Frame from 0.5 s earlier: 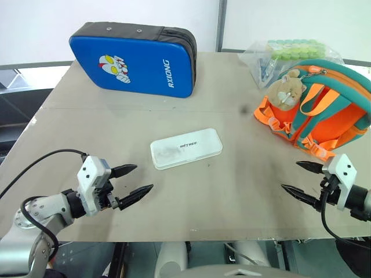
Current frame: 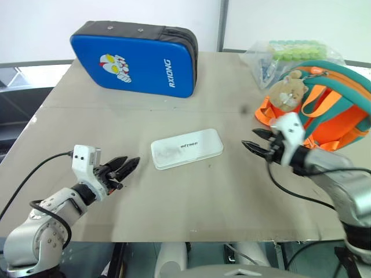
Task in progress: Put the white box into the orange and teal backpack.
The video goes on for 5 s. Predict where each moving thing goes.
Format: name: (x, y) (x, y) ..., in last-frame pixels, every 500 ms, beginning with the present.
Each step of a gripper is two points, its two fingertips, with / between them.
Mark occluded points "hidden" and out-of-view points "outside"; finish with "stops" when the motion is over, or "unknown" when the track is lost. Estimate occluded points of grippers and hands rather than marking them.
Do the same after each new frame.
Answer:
white plastic box: (187, 149) (195, 154) (202, 158) (205, 159) (194, 159) (193, 155) (191, 140) (179, 116) (152, 84) (155, 90) (181, 95)
orange and teal backpack: (319, 107) (319, 107) (319, 107) (319, 107) (319, 107) (319, 107) (319, 106) (311, 102) (277, 105) (261, 113) (267, 118)
tan plush keychain: (285, 92) (285, 92) (285, 92) (285, 92) (285, 92) (285, 92) (281, 89) (269, 78) (233, 84) (219, 106) (226, 112)
left gripper: (140, 158)/(128, 156) (153, 158)/(143, 155) (166, 158)/(159, 154) (168, 163)/(164, 162) (182, 161)/(178, 163) (186, 155)/(182, 159) (184, 142)/(181, 146) (174, 120)/(172, 125) (150, 91)/(148, 95) (151, 100)/(147, 95) (173, 105)/(169, 96)
right gripper: (241, 141)/(252, 130) (239, 149)/(246, 140) (236, 156)/(239, 150) (240, 153)/(242, 149) (227, 152)/(230, 147) (257, 142)/(264, 137) (300, 134)/(321, 126) (278, 102)/(288, 98) (245, 104)/(256, 101) (246, 133)/(255, 126) (255, 141)/(263, 133)

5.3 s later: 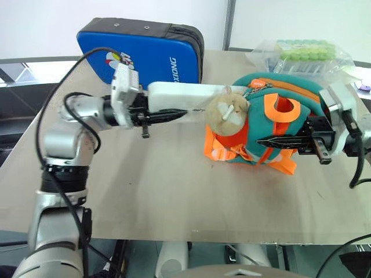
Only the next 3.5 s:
orange and teal backpack: (268, 119) (263, 115) (258, 111) (260, 112) (258, 108) (254, 100) (255, 103) (257, 109)
tan plush keychain: (227, 113) (223, 108) (220, 103) (215, 89) (198, 94) (171, 109) (179, 124) (188, 132)
left gripper: (188, 112)/(183, 101) (193, 114)/(187, 103) (197, 117)/(190, 104) (214, 101)/(209, 97) (206, 98)/(202, 96) (176, 110)/(173, 109) (185, 128)/(181, 127) (176, 153)/(164, 145)
right gripper: (256, 141)/(264, 134) (251, 130)/(259, 125) (246, 119)/(255, 117) (245, 123)/(255, 120) (256, 111)/(265, 109) (275, 87)/(281, 86) (269, 107)/(281, 98) (280, 152)/(296, 133)

